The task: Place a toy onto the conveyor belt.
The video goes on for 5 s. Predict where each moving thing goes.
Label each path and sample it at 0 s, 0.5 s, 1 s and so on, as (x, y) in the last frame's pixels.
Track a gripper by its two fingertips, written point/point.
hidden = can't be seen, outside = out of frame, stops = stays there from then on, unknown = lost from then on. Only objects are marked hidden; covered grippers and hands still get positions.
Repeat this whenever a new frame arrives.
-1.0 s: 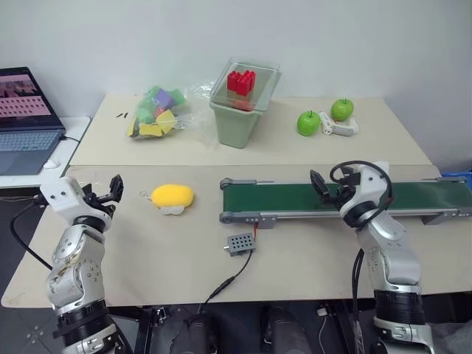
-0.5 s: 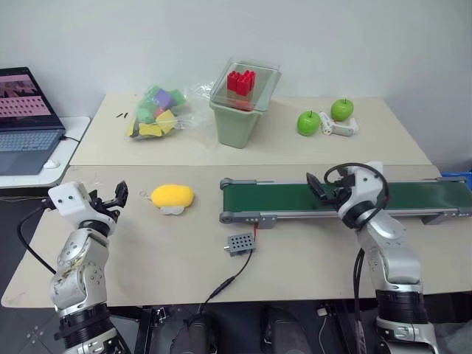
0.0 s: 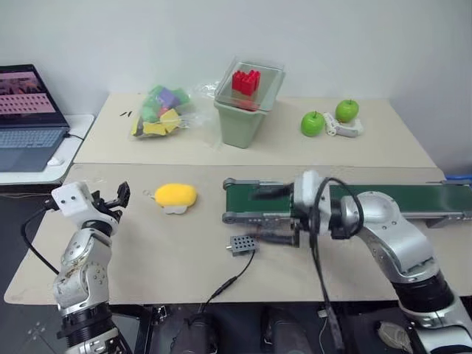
yellow plush bee toy: (176, 198) (176, 197) (184, 196) (188, 195) (191, 194) (189, 183) (158, 139) (198, 112) (225, 154) (246, 177) (260, 187)
left gripper: (126, 181)/(121, 186) (130, 185)/(146, 206) (154, 190)/(167, 214) (169, 187)/(177, 210) (176, 180)/(181, 201) (177, 179)/(178, 188) (154, 144)/(156, 149) (206, 129)/(204, 134) (233, 165)/(229, 171) (250, 184)/(245, 191) (262, 189)/(256, 197)
right gripper: (248, 235)/(250, 195) (242, 251)/(244, 210) (242, 249)/(246, 210) (242, 245)/(247, 208) (241, 244)/(247, 207) (241, 242)/(249, 206) (242, 240)/(249, 205) (242, 237)/(249, 204) (248, 230)/(256, 198) (270, 220)/(283, 191) (287, 217)/(305, 194)

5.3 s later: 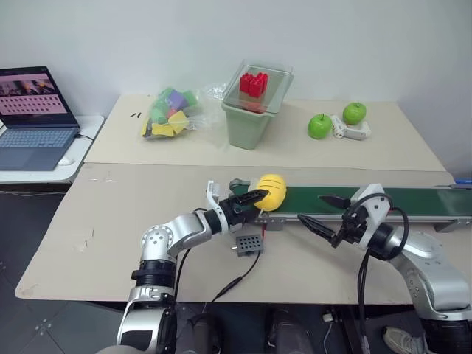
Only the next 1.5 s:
yellow plush bee toy: (269, 192) (308, 194) (350, 194) (392, 195)
left gripper: (269, 192)/(263, 201) (219, 185)/(211, 202) (154, 181)/(148, 191) (90, 183)/(87, 188)
right gripper: (298, 215)/(319, 196) (301, 208)/(323, 191) (305, 200)/(328, 183) (317, 190)/(344, 176)

